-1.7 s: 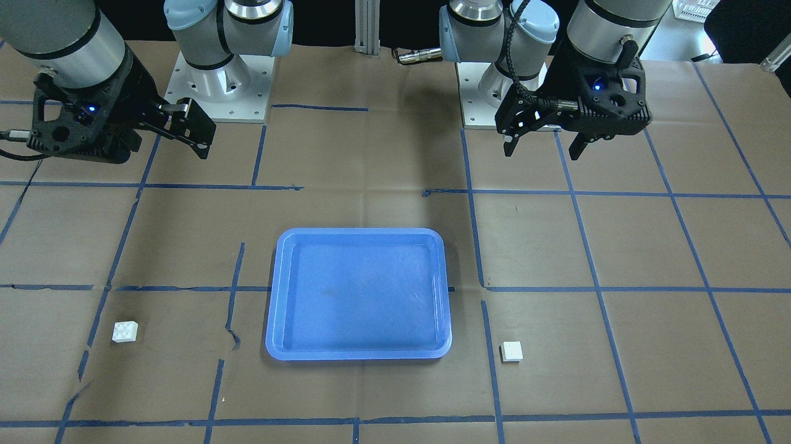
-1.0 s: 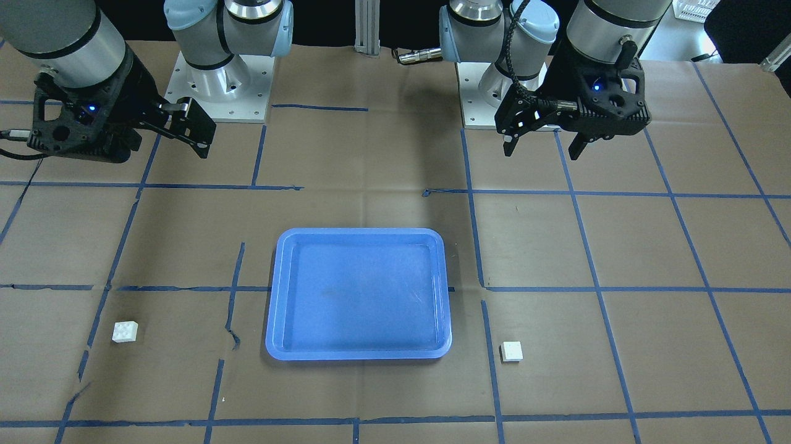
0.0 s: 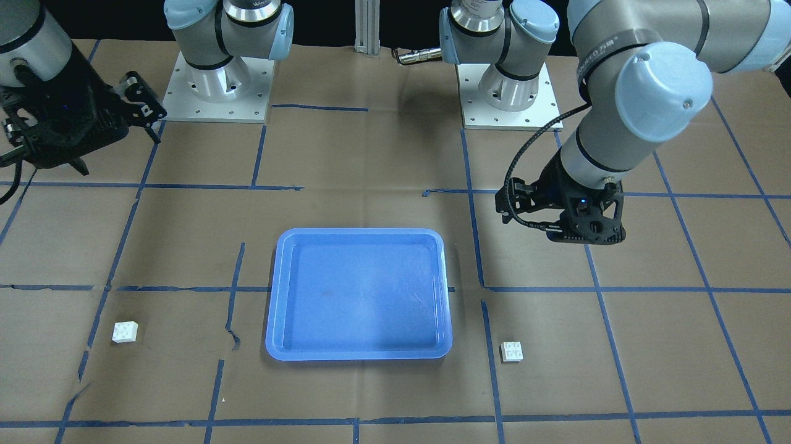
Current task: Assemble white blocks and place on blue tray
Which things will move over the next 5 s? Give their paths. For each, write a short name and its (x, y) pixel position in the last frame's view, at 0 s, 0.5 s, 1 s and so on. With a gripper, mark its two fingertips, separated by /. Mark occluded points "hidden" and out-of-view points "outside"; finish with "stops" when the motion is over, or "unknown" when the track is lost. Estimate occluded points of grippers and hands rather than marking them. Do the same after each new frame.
small white block: (512, 352) (512, 352) (512, 352) (512, 352) hidden hidden (407, 294) (395, 289) (376, 282) stops
robot's left gripper: (558, 220)/(506, 217) (556, 300)/(507, 299) (541, 333)/(496, 332) (536, 348)/(493, 347) (523, 351)/(506, 350) (516, 337)/(498, 332) (444, 312)/(432, 298) (388, 287)/(387, 270) (377, 286)/(377, 270) (374, 294)/(374, 275) (380, 281)/(380, 243)
robot's right gripper: (156, 141)/(90, 168) (94, 162)/(43, 211) (38, 192)/(9, 250) (31, 236)/(14, 290) (64, 277)/(47, 329) (103, 297)/(88, 346) (118, 301)/(107, 347) (125, 303)/(116, 346) (128, 314)/(122, 341) (120, 323)/(116, 341) (110, 312)/(105, 330)

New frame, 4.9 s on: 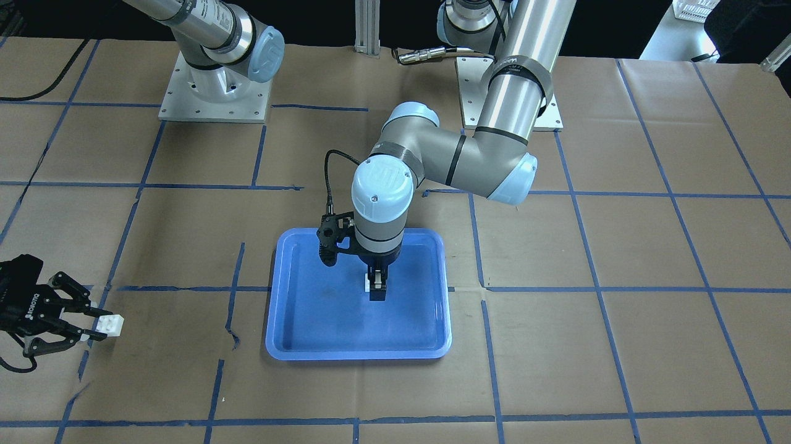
small white block: (110, 326) (175, 311) (240, 296) (306, 280) (327, 281) (347, 281) (351, 282) stops
robot's left gripper: (377, 290)/(377, 253) (407, 241)/(402, 200) (457, 192)/(436, 151) (506, 163)/(460, 129) (517, 143)/(459, 129) (519, 144)/(460, 139) (519, 143)/(461, 139) (535, 141)/(476, 140) stops
robot's right gripper: (111, 317)/(106, 335) (137, 288)/(133, 307) (217, 268)/(214, 287) (302, 272)/(298, 289) (343, 274)/(340, 290) (348, 274)/(345, 289) (350, 277)/(347, 292) (352, 276)/(349, 291) stops

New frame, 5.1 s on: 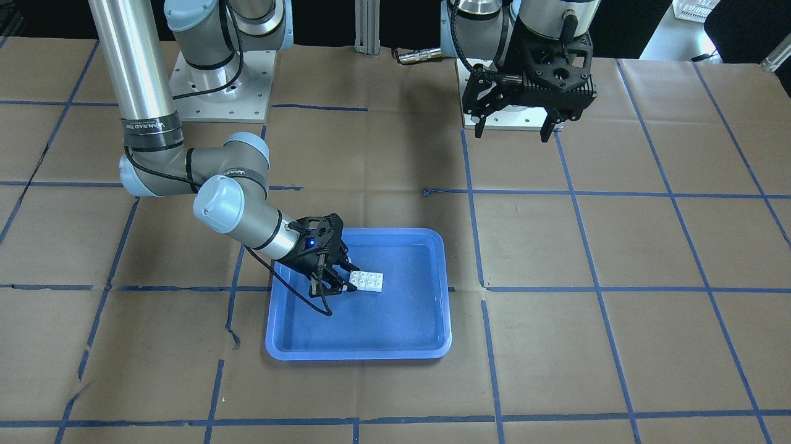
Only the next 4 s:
robot's right gripper: (357, 273)/(354, 288) (357, 272)/(354, 289) (357, 268)/(353, 292) (357, 268)/(353, 293) (355, 272)/(347, 309) (335, 270)/(319, 314) (271, 244)/(239, 288) (203, 203)/(145, 234) (182, 155)/(113, 151)

